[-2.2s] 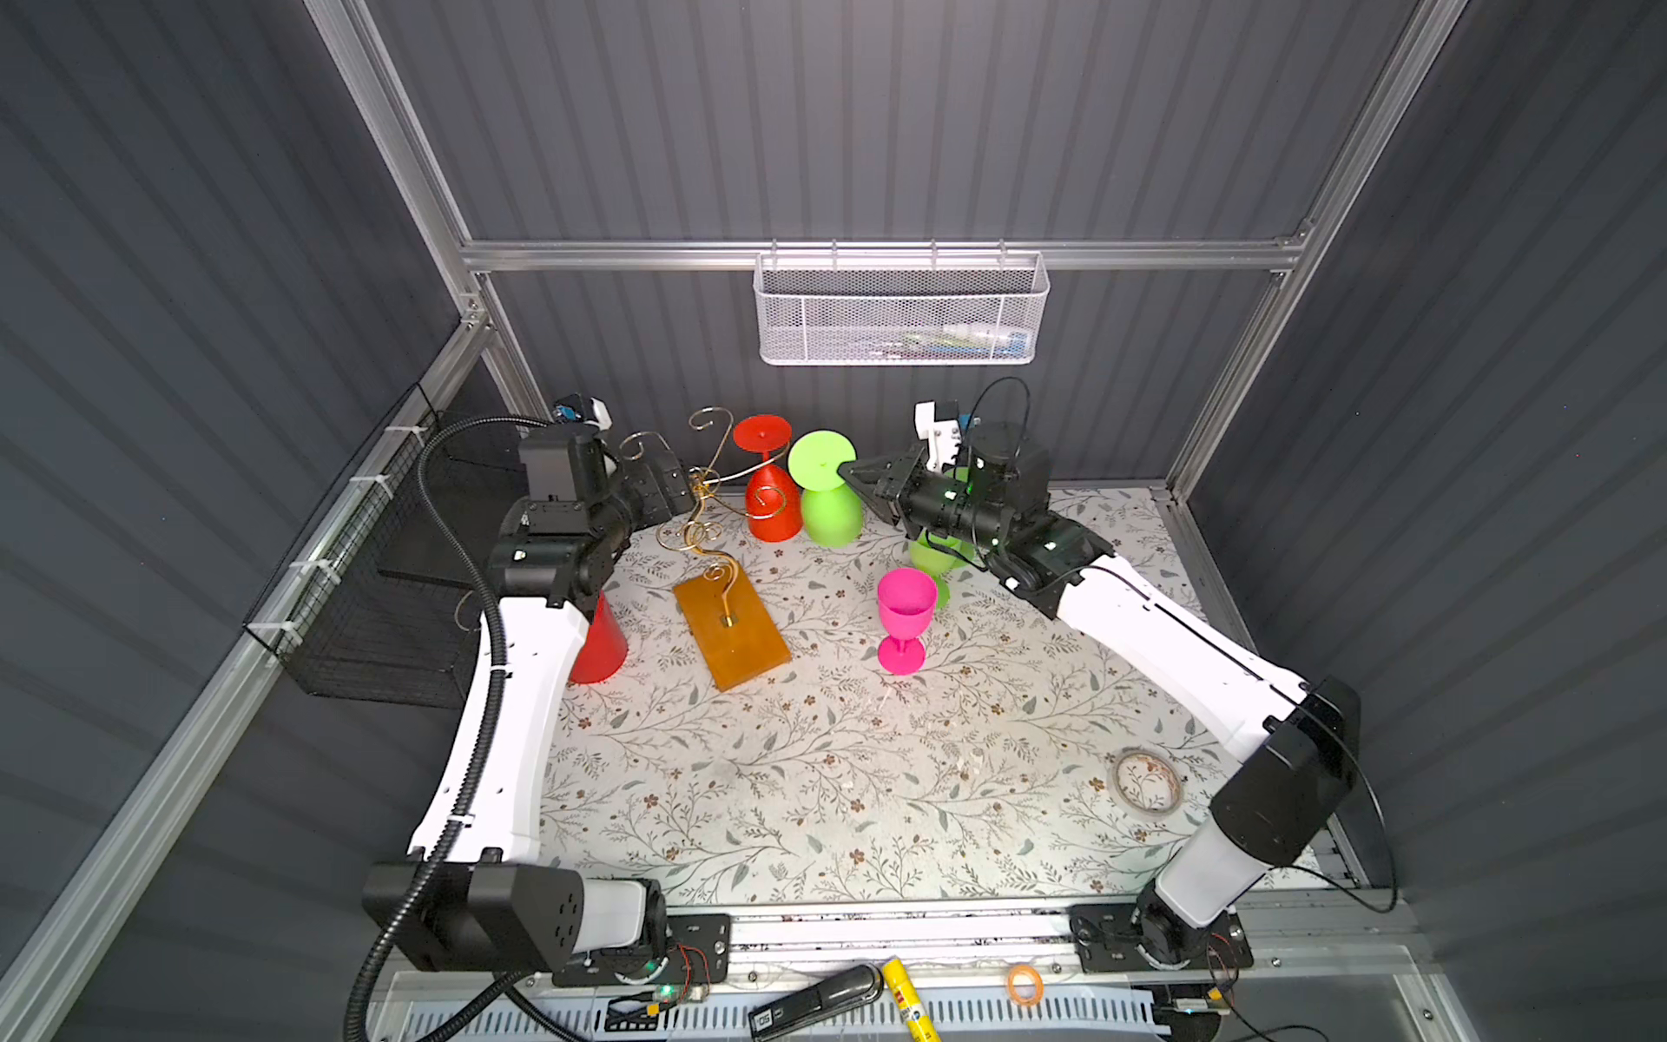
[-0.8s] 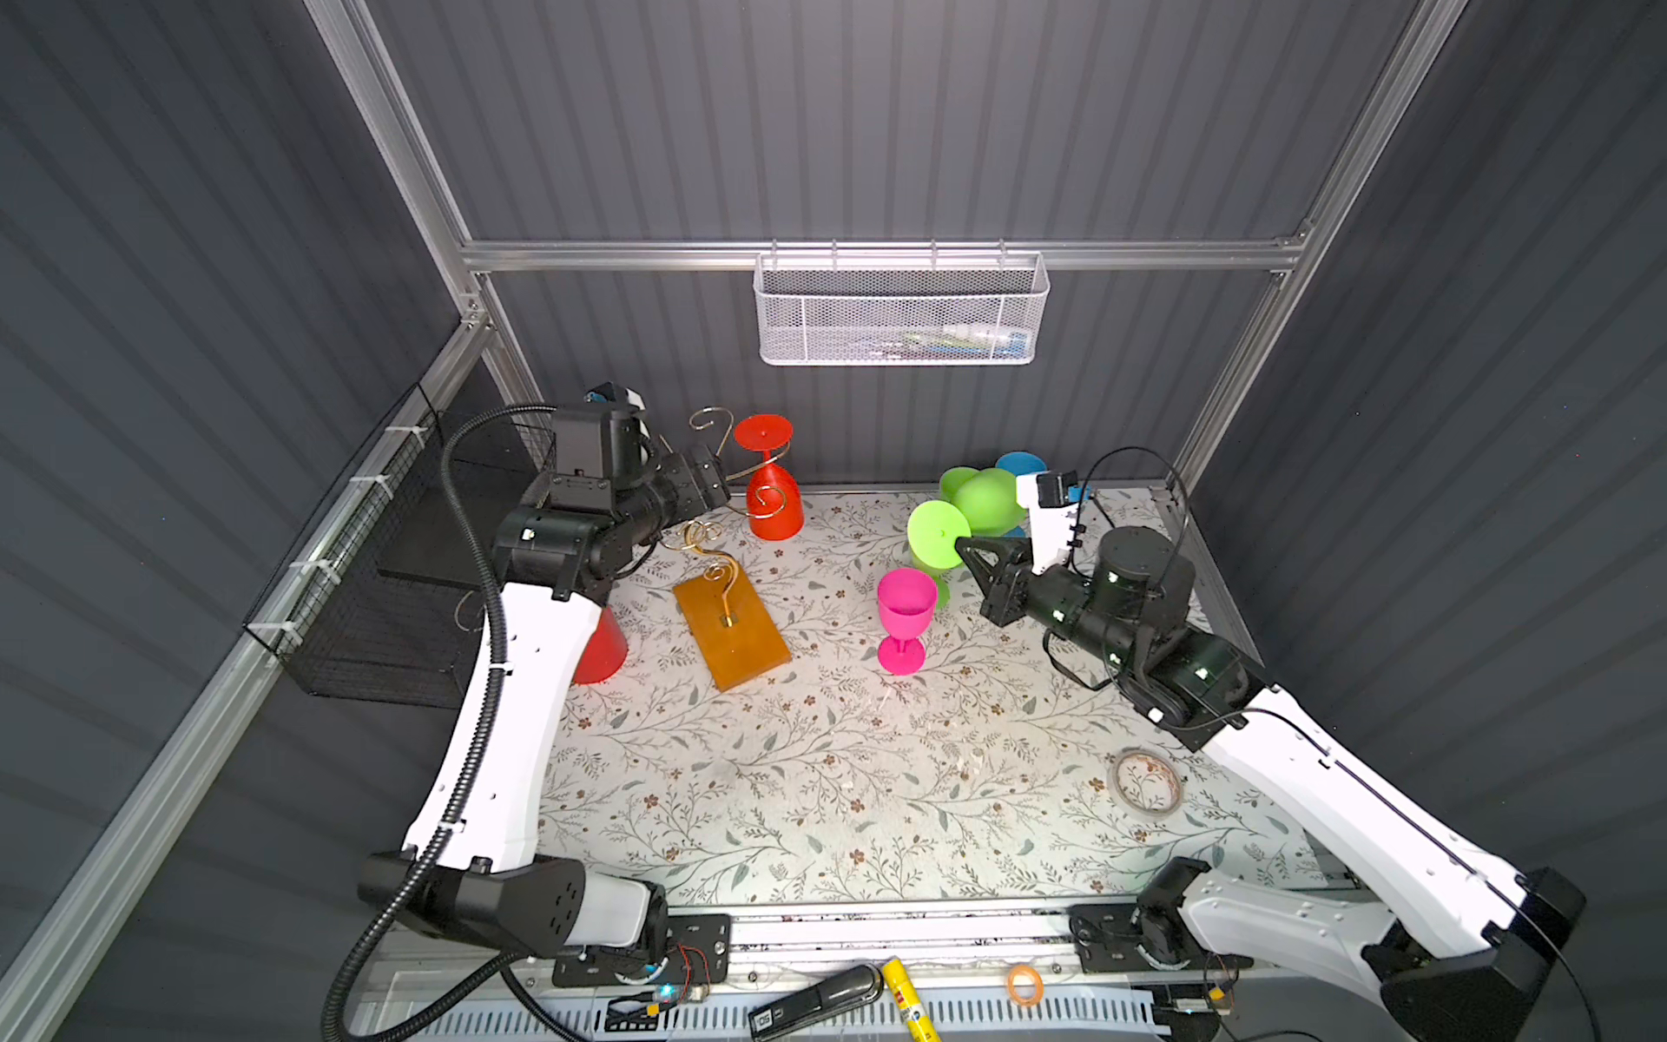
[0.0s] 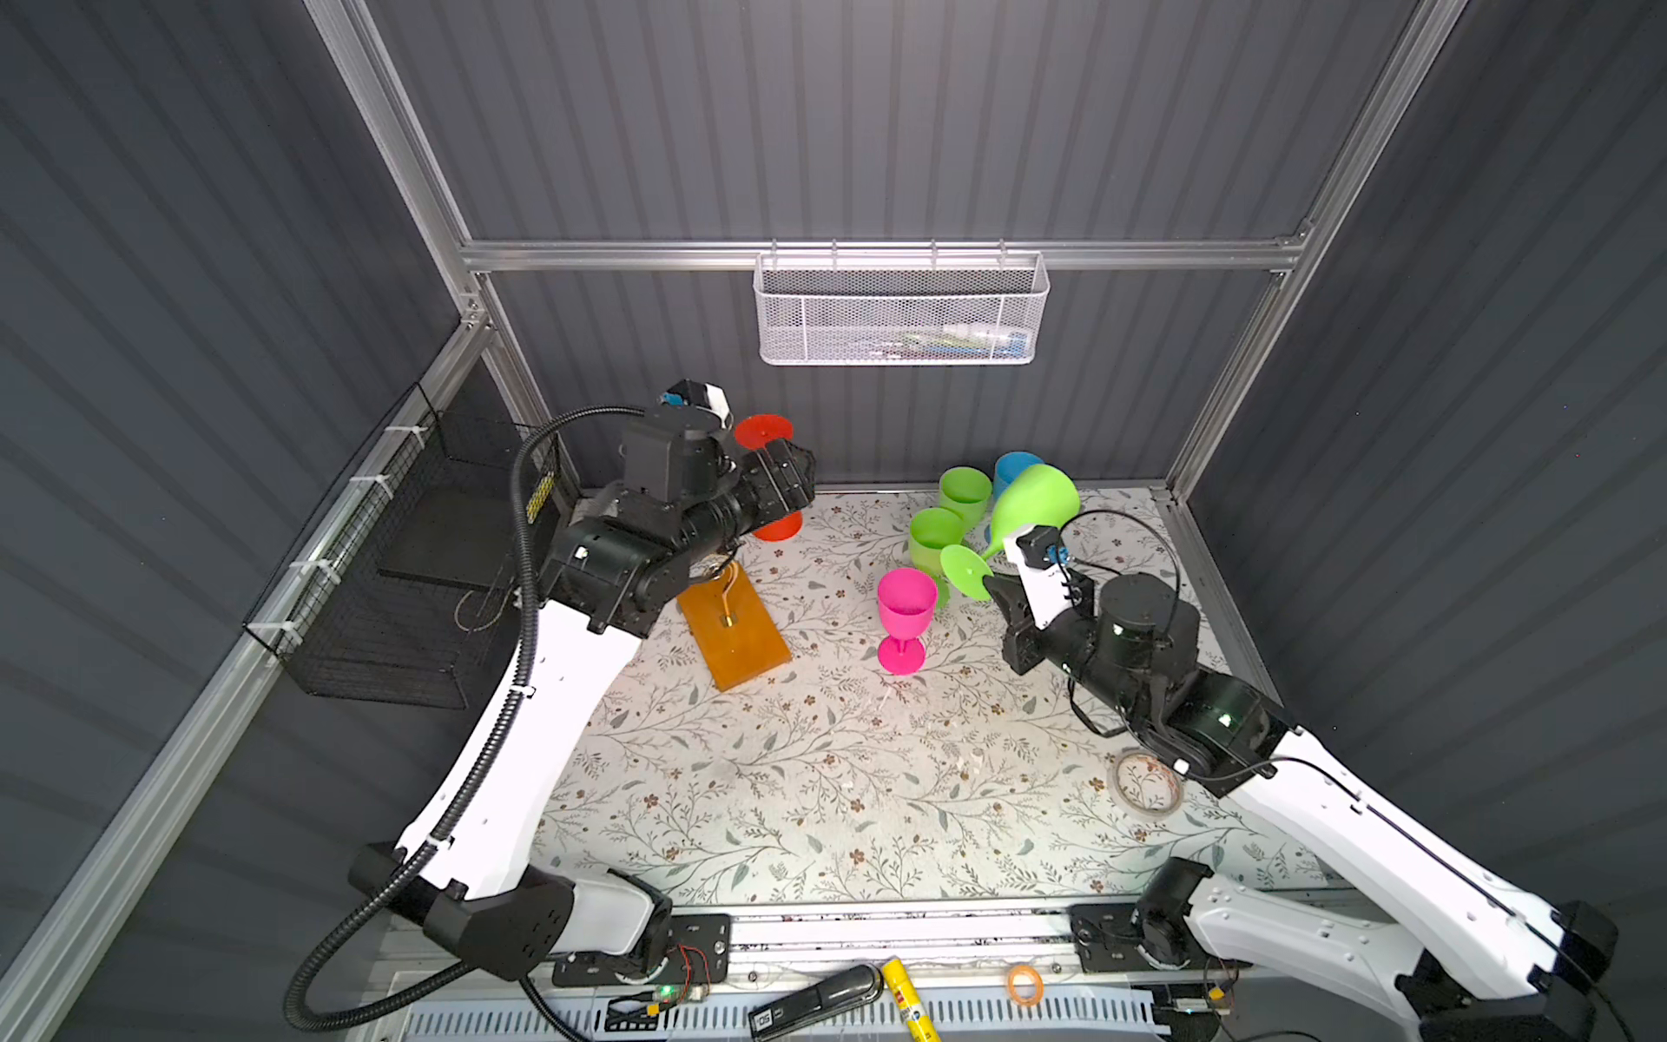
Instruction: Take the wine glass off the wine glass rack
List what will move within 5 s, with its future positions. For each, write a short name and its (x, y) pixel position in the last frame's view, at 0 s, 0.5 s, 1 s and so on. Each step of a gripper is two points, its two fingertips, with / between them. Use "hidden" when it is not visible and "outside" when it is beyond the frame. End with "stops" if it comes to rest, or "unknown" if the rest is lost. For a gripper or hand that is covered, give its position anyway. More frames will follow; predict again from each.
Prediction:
green plastic wine glass: (1013, 526) (1026, 524) (1026, 508) (1008, 510) (995, 511) (995, 511) (997, 511) (994, 495) (989, 496) (984, 504) (980, 513)
robot's left gripper: (757, 483)/(810, 457) (843, 526)/(892, 494) (877, 537)/(910, 503) (911, 565)/(933, 535) (931, 570)/(940, 555) (938, 566)/(939, 565) (938, 568)/(939, 567) (936, 536)/(937, 535) (930, 536)/(932, 535) (919, 556)/(920, 555) (913, 541)/(914, 540)
robot's right gripper: (985, 579)/(987, 577) (986, 594)/(988, 593) (983, 585)/(985, 583) (967, 588)/(969, 586) (955, 591)/(957, 590) (952, 589)/(954, 588) (936, 606)/(961, 585) (969, 626)/(1027, 582) (1048, 574)/(1116, 542) (1136, 561)/(1201, 546) (1077, 528)/(1129, 520)

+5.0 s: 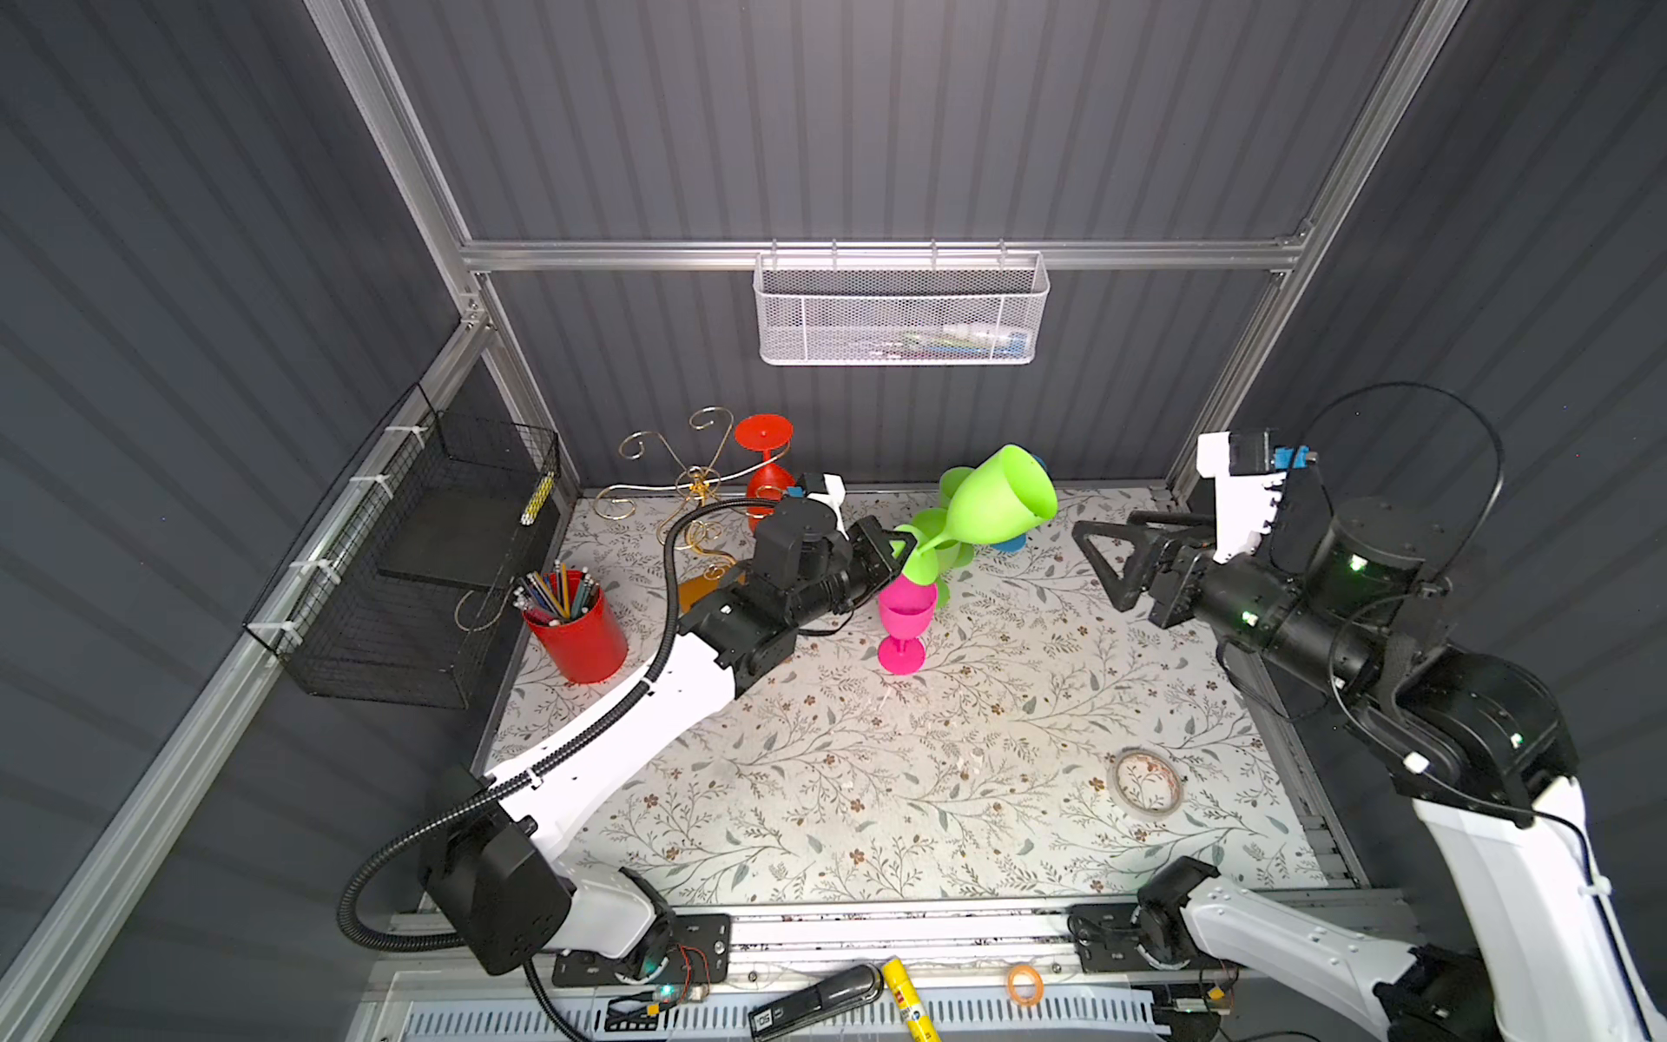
green plastic wine glass: (979, 513) (979, 513) (977, 513) (982, 508) (994, 507) (1018, 510) (1035, 517) (1023, 537) (1008, 549) (998, 550) (995, 554)
robot's left gripper: (914, 541)/(915, 540) (919, 541)/(920, 540) (920, 538)/(921, 537) (919, 539)/(920, 538) (885, 547)/(934, 517) (870, 513)/(932, 499) (849, 512)/(918, 511) (845, 510)/(915, 511) (840, 508)/(910, 508) (836, 508)/(906, 507) (821, 497)/(896, 493)
robot's right gripper: (1074, 527)/(1124, 519) (1036, 508)/(1066, 501) (998, 491)/(1024, 488) (988, 487)/(990, 486) (1004, 473)/(1006, 472) (1045, 458)/(1046, 458) (1018, 485)/(1020, 484) (1002, 507)/(1004, 507) (988, 522)/(990, 522) (965, 528)/(997, 524) (975, 481)/(1031, 474)

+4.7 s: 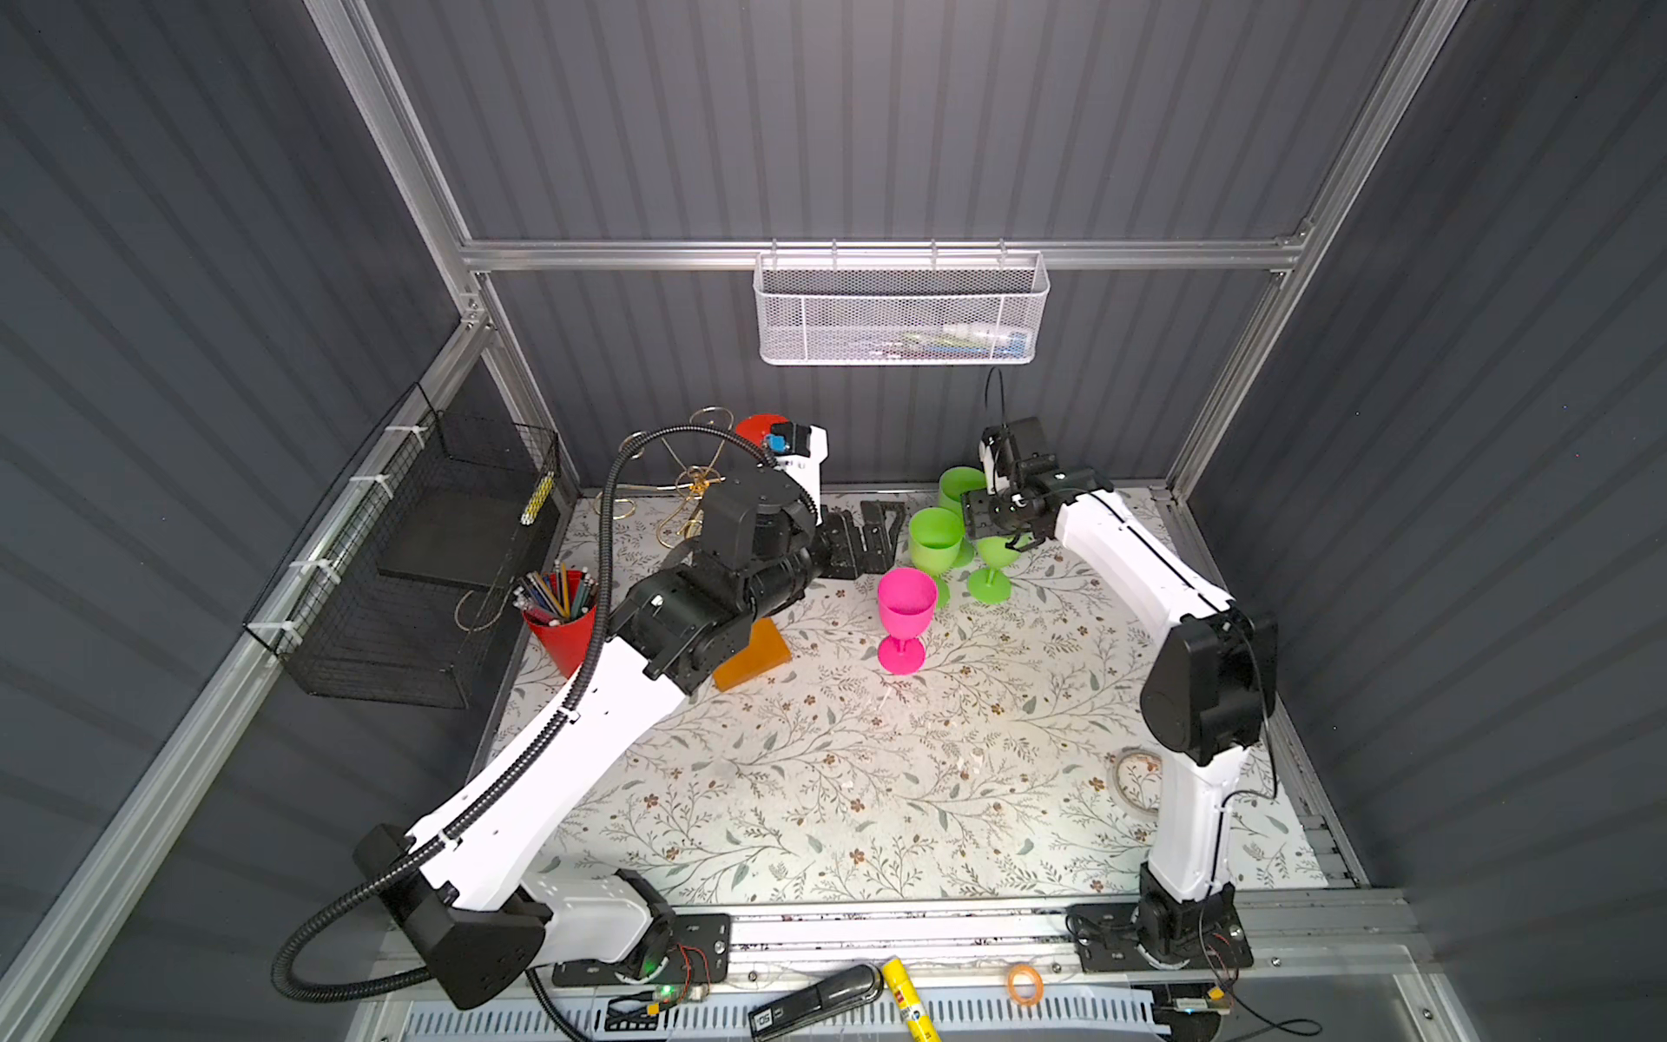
robot's left gripper: (832, 511)/(903, 510) (806, 493)/(884, 489) (695, 493)/(785, 498) (622, 514)/(713, 522) (607, 531)/(694, 533) stops
robot's right gripper: (965, 518)/(1008, 513) (974, 474)/(1032, 468) (868, 439)/(905, 451) (814, 415)/(829, 438) (788, 419)/(797, 433) (782, 415)/(789, 427) (779, 423)/(783, 431) (778, 425)/(779, 426) (775, 425)/(776, 426) (780, 421)/(781, 423) (802, 412)/(803, 413)

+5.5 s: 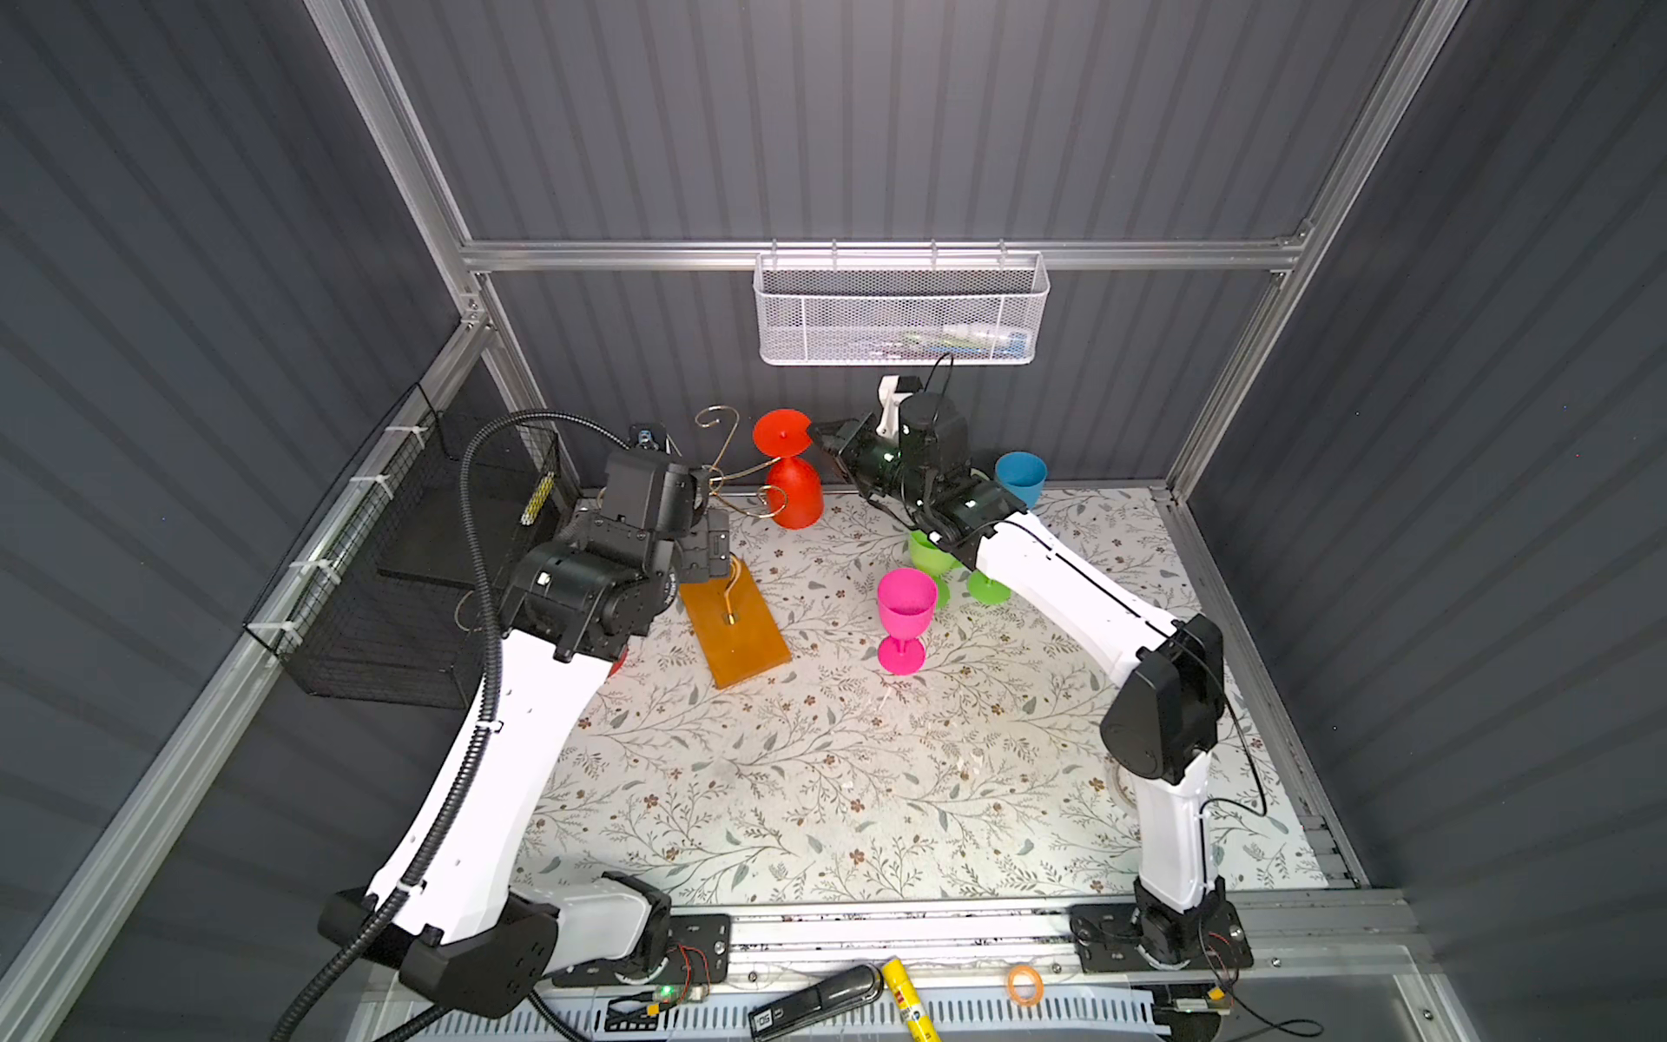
red plastic wine glass: (789, 469) (765, 462) (772, 452) (781, 443) (796, 435) (846, 435) (924, 458) (1005, 499) (1042, 531) (1040, 543) (1031, 550)
robot's left gripper: (618, 528)/(706, 527) (614, 528)/(703, 527) (618, 529)/(706, 528) (621, 529)/(709, 528) (629, 523)/(716, 522) (638, 523)/(725, 522) (662, 520)/(745, 522) (767, 512)/(840, 536) (942, 560)/(995, 622) (976, 575)/(1002, 625) (1014, 570)/(1025, 603)
robot's right gripper: (807, 428)/(808, 430) (781, 420)/(782, 421) (766, 426)/(766, 427) (778, 400)/(778, 401) (809, 405)/(810, 406) (862, 394)/(863, 395) (937, 430)/(938, 430) (1029, 480)/(1030, 481) (1064, 506)/(1065, 507) (1061, 515)/(1062, 516) (1055, 521)/(1056, 521)

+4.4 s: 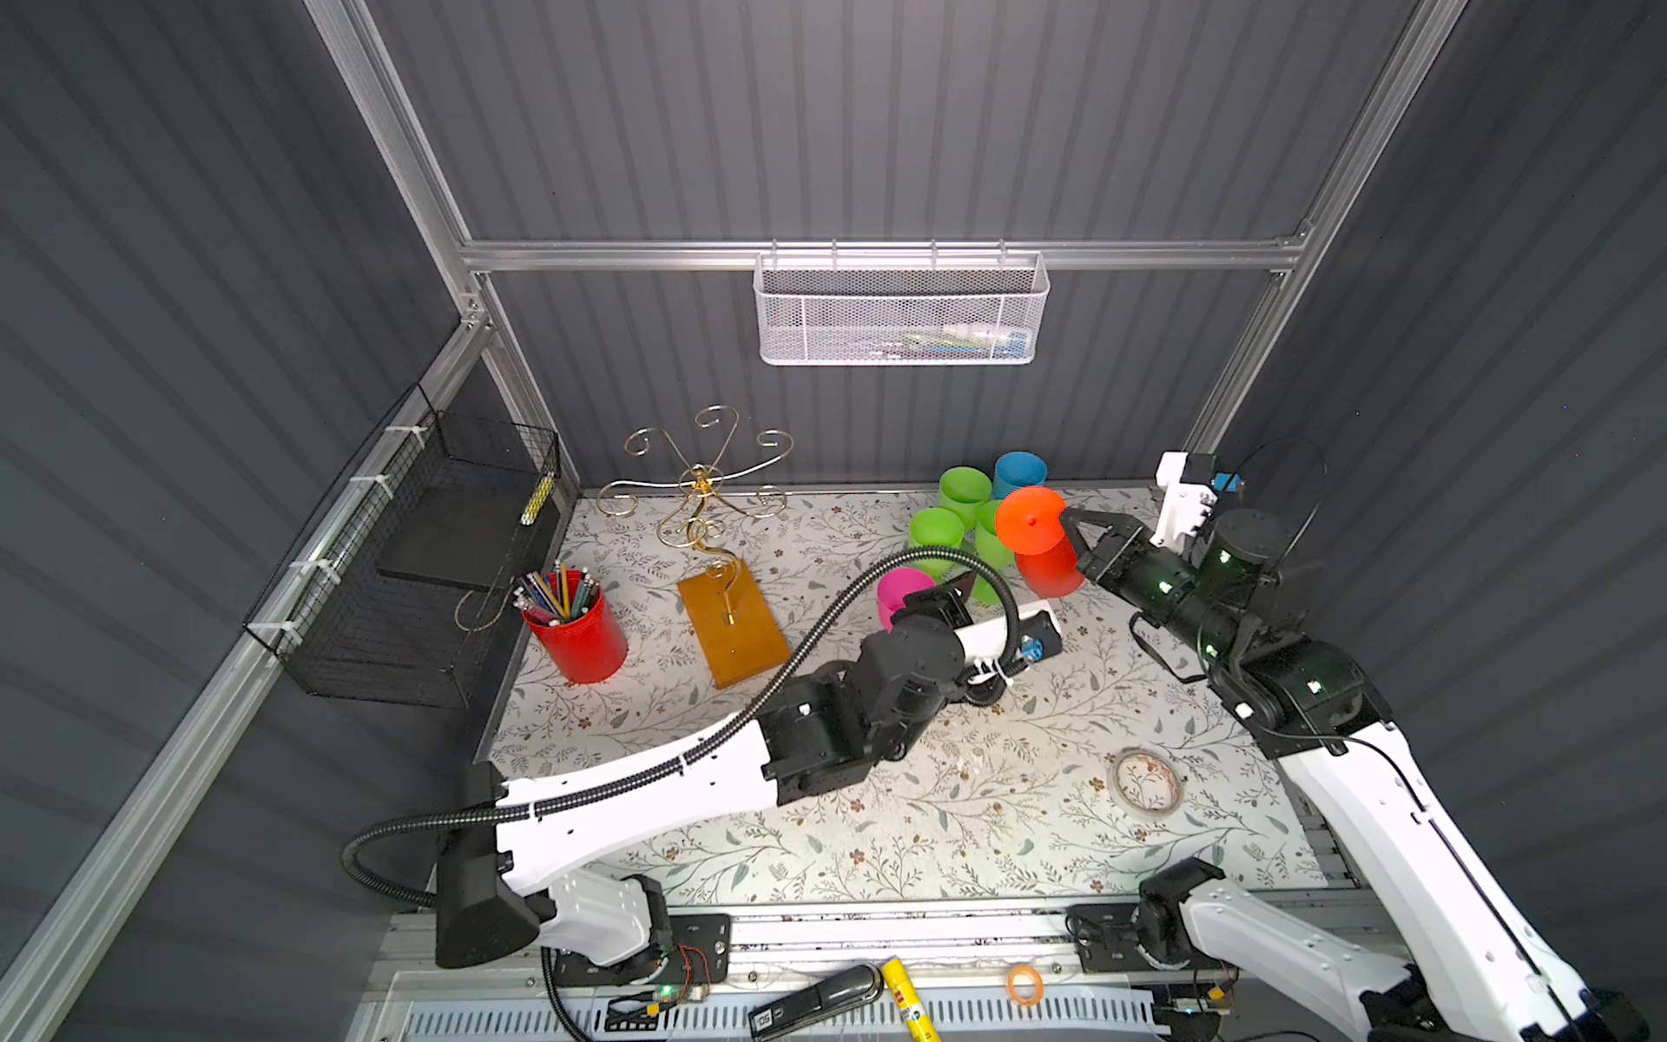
red plastic wine glass: (1042, 542) (1032, 550) (1029, 552) (1029, 552) (1028, 552) (1026, 552) (1020, 549) (1012, 545) (990, 517) (983, 507) (983, 505)
robot's left gripper: (975, 576)/(1003, 627) (1006, 568)/(1021, 603) (1028, 572)/(1030, 593) (1014, 544)/(1017, 562) (1003, 531)/(1006, 544) (1007, 534)/(1008, 538) (1006, 534)/(1006, 535) (986, 532)/(986, 533) (936, 508)/(937, 509) (897, 471)/(899, 471) (905, 506)/(907, 506)
robot's right gripper: (1063, 514)/(1064, 515) (1054, 521)/(1055, 522) (1054, 524)/(1055, 524) (1055, 525)/(1056, 526) (1054, 523)/(1055, 524) (1050, 523)/(1051, 523) (1049, 522)/(1050, 522) (1044, 514)/(1064, 528) (1106, 498)/(1130, 517) (1099, 515)/(1118, 526) (1073, 515)/(1088, 521)

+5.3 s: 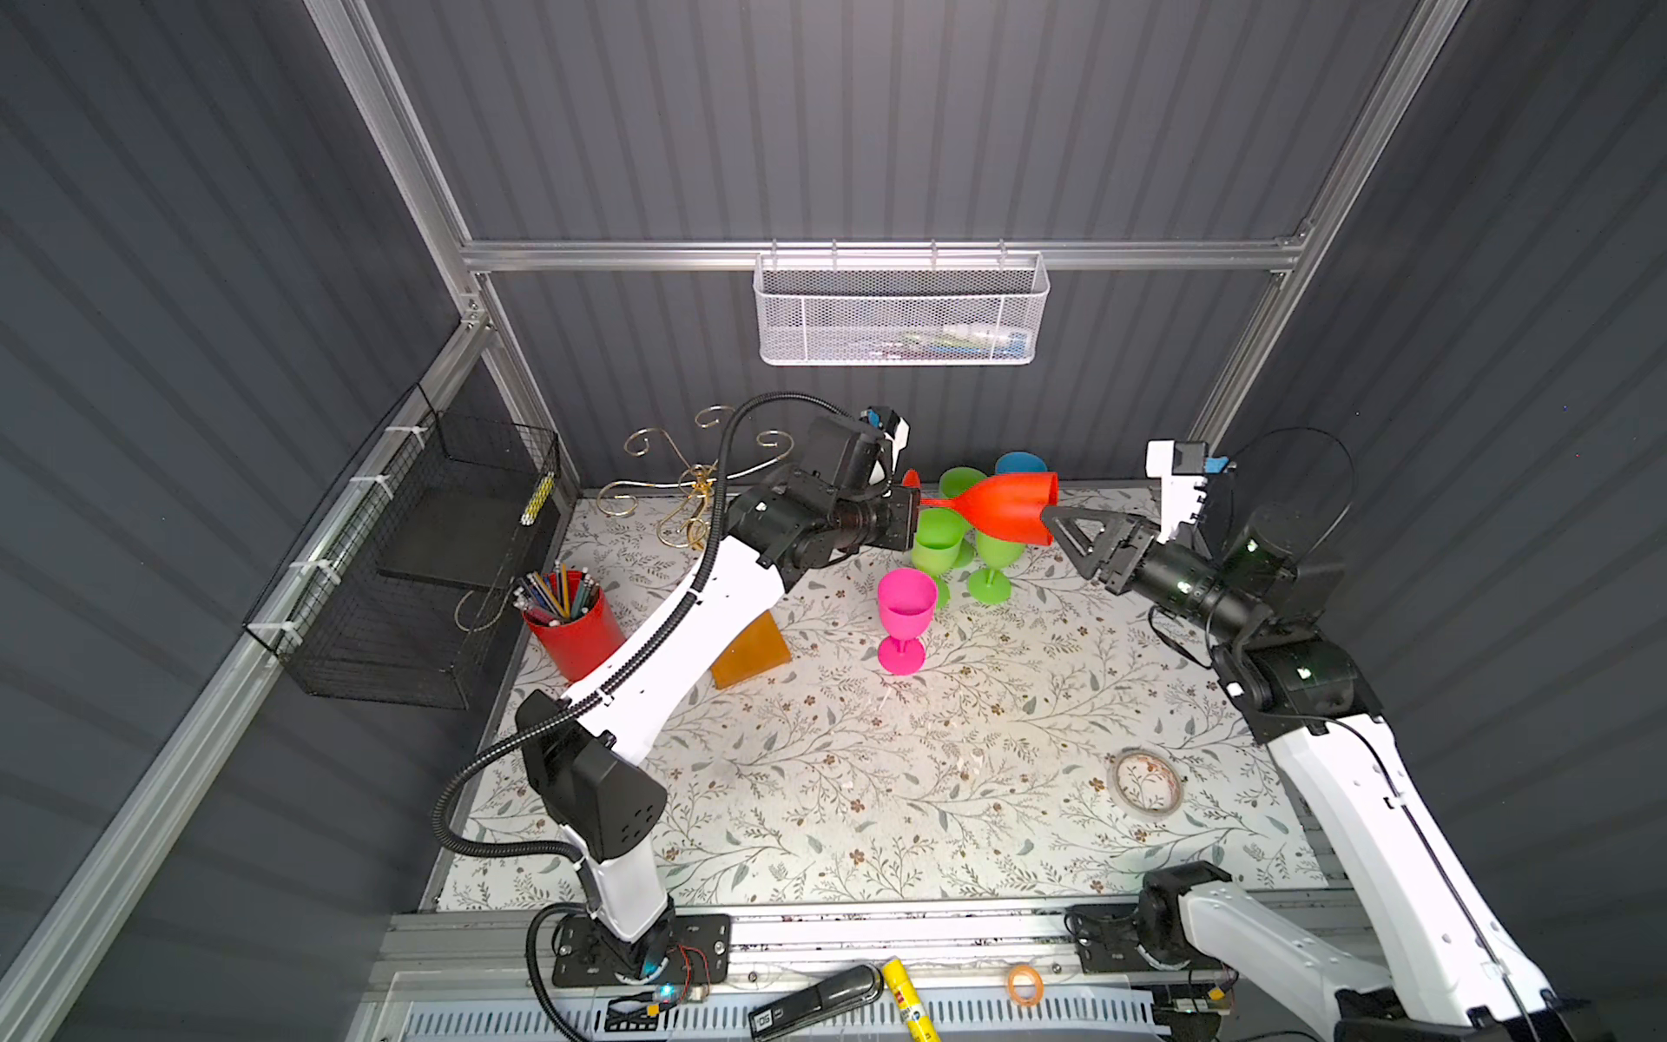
red plastic wine glass: (985, 505) (975, 502) (988, 513) (1015, 534) (1037, 565) (1009, 589) (988, 602) (979, 607) (970, 612) stops
robot's left gripper: (911, 509)/(913, 509) (907, 507)/(908, 507) (891, 505)/(920, 507) (864, 489)/(922, 496) (841, 489)/(912, 503) (818, 457)/(894, 480) (802, 461)/(880, 484) (787, 458)/(867, 481) (781, 461)/(862, 483) (775, 460)/(857, 482) (742, 478)/(827, 501)
robot's right gripper: (1043, 512)/(1060, 513) (1017, 504)/(1024, 504) (1010, 501)/(1011, 501) (1043, 511)/(1045, 511) (1043, 561)/(1045, 561) (1009, 584)/(1011, 583) (972, 598)/(974, 598) (956, 598)/(958, 597) (951, 603)/(957, 601) (935, 600)/(976, 583) (971, 559)/(1043, 536)

